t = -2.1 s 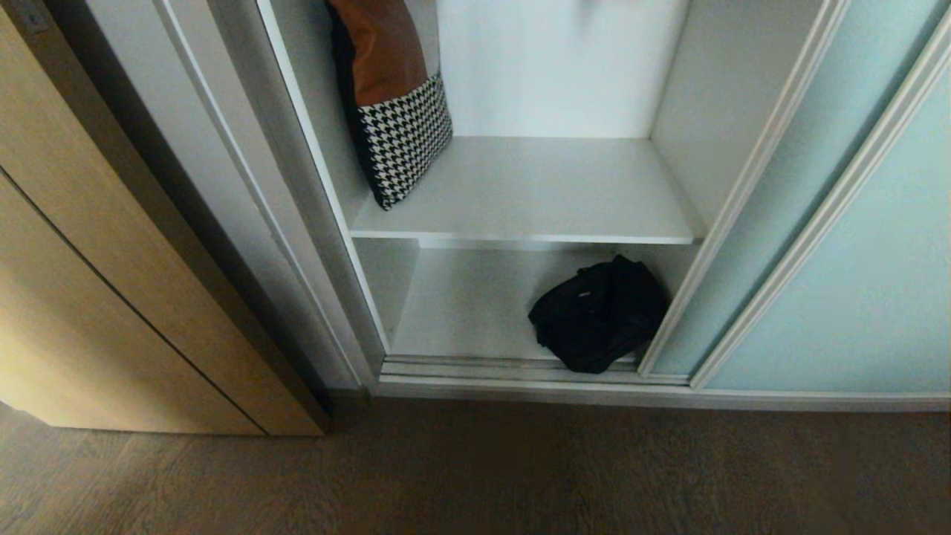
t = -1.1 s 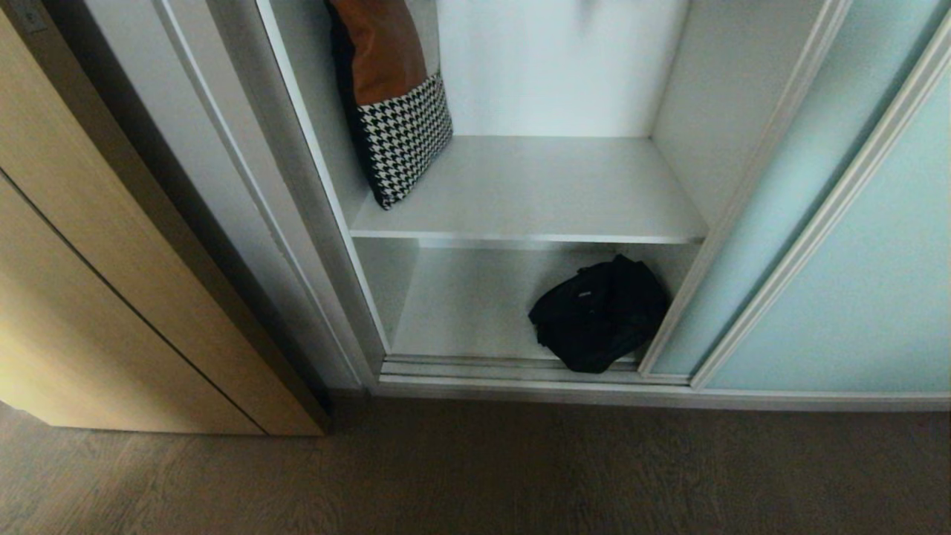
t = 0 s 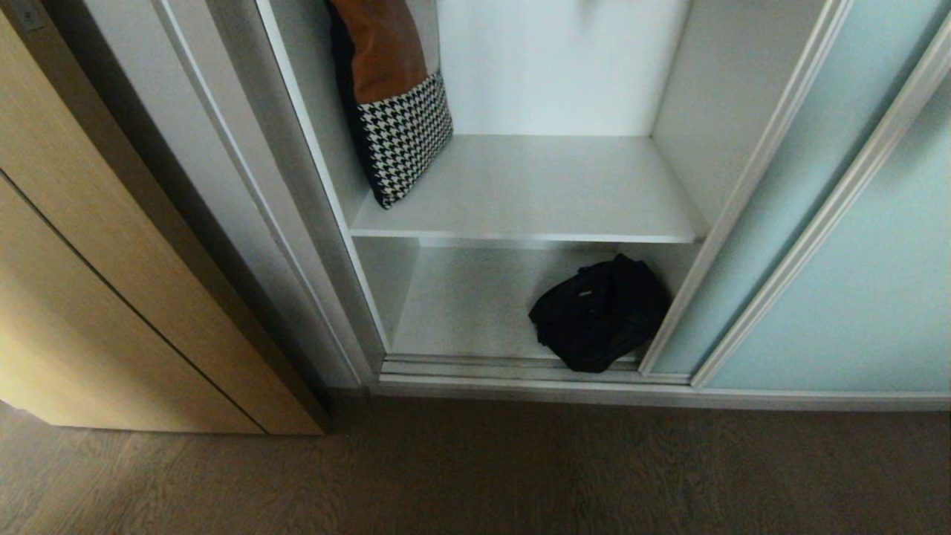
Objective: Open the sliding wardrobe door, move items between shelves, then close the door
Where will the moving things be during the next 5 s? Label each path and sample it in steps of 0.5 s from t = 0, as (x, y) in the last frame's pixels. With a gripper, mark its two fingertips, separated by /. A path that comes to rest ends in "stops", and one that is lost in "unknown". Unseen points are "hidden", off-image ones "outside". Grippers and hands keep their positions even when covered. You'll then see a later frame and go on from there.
light blue sliding wardrobe door: (862, 263) (862, 263) (862, 263) (862, 263) (862, 263) (862, 263) (859, 259) (847, 244) (825, 224) (804, 212) (793, 206)
robot's right gripper: outside (934, 150)/(934, 151) (928, 144)/(928, 145) (916, 152)/(917, 153) (912, 152)/(913, 153) (884, 158)/(885, 158) (866, 156)/(866, 157) (818, 160)/(818, 160) (738, 157)/(739, 158) (663, 166)/(664, 166) (624, 157)/(625, 157)

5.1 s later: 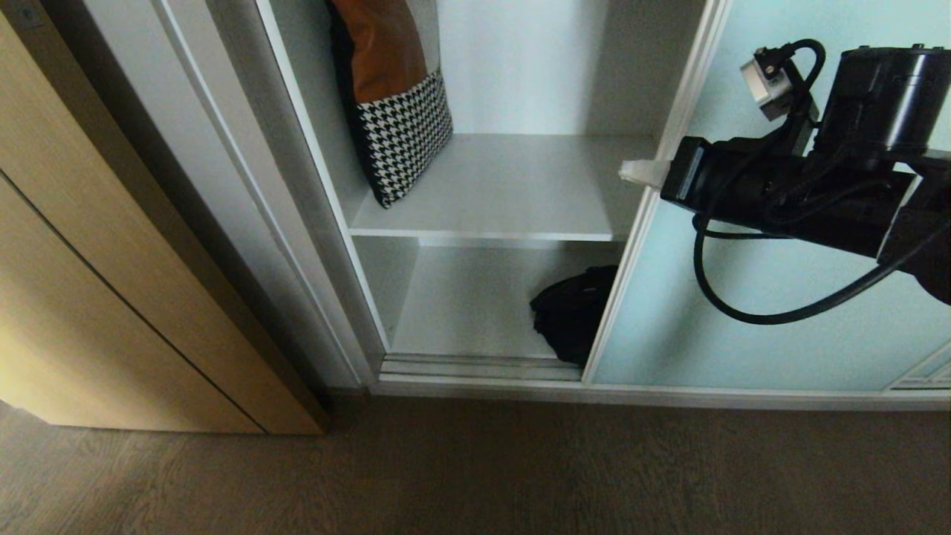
light blue sliding wardrobe door: (792, 205) (793, 205) (795, 206) (796, 207) (796, 207) (796, 207) (796, 207) (790, 205) (782, 202) (773, 199) (747, 192)
robot's right gripper: (626, 155)/(627, 156) (717, 138)/(718, 139) (711, 150)/(712, 151) (693, 147)/(694, 148) (699, 150)/(699, 151) (689, 151)/(690, 152) (677, 163)/(678, 164) (682, 160)/(683, 161) (667, 162)/(668, 163) (624, 167)/(625, 168) (554, 177)/(554, 177)

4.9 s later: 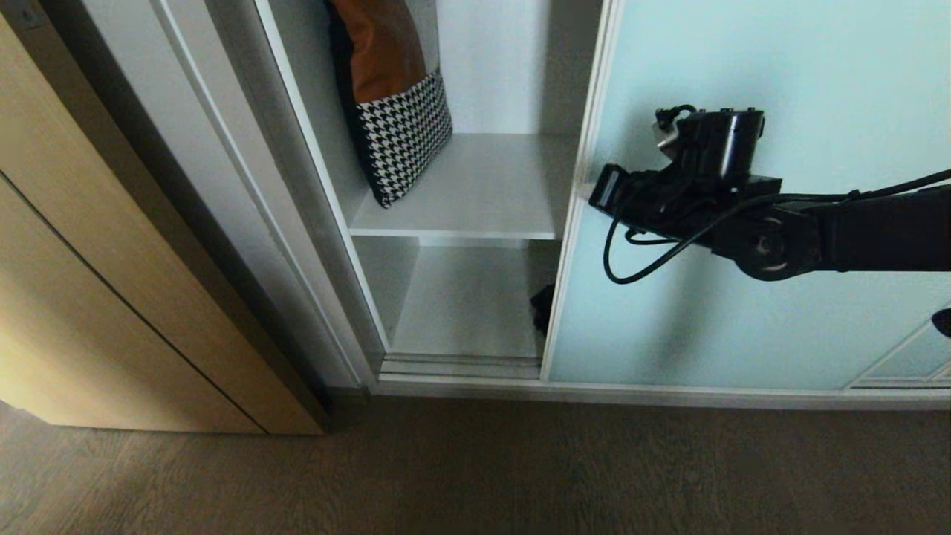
light blue sliding wardrobe door: (753, 193) (731, 188) (715, 184) (705, 182) stops
robot's right gripper: (573, 179)/(574, 180) (521, 177)/(522, 178) (566, 162)/(567, 163) (641, 166)/(642, 167) (831, 145)/(832, 146) outside outside outside outside outside outside

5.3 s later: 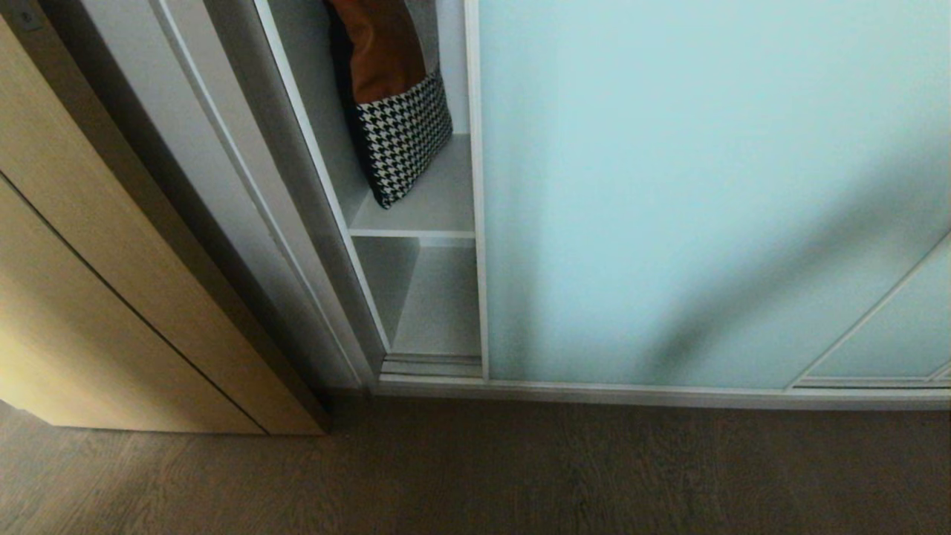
robot's right gripper: outside outside outside outside outside outside (949, 249)/(949, 250) (918, 263)/(918, 264) (894, 265)/(894, 265) (869, 268)/(869, 269) (864, 258)/(864, 259)

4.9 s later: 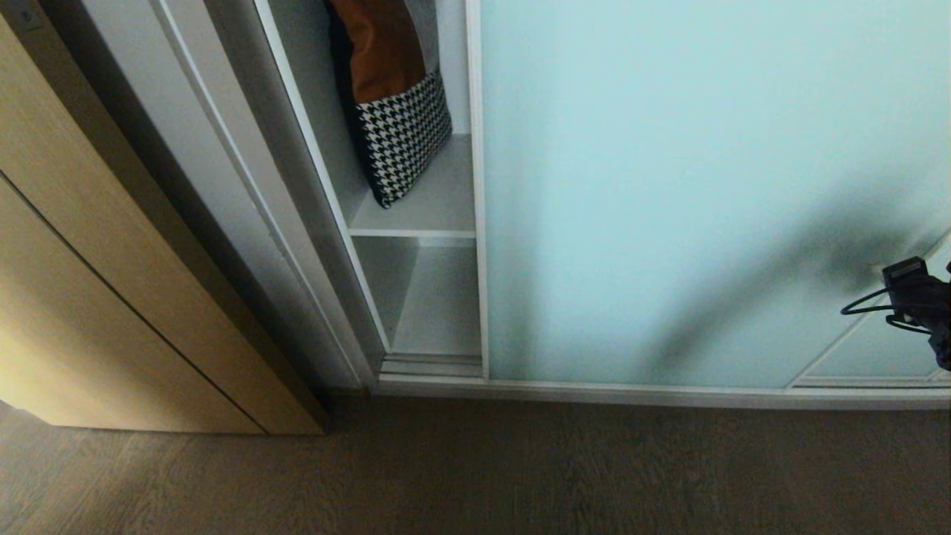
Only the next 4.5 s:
robot's right gripper: (864, 260)/(864, 260) (857, 256)/(857, 257) (842, 249)/(842, 250) (812, 251)/(813, 252) (819, 234)/(819, 234) (885, 192)/(884, 192) (890, 358)/(891, 357) (950, 515)/outside outside outside

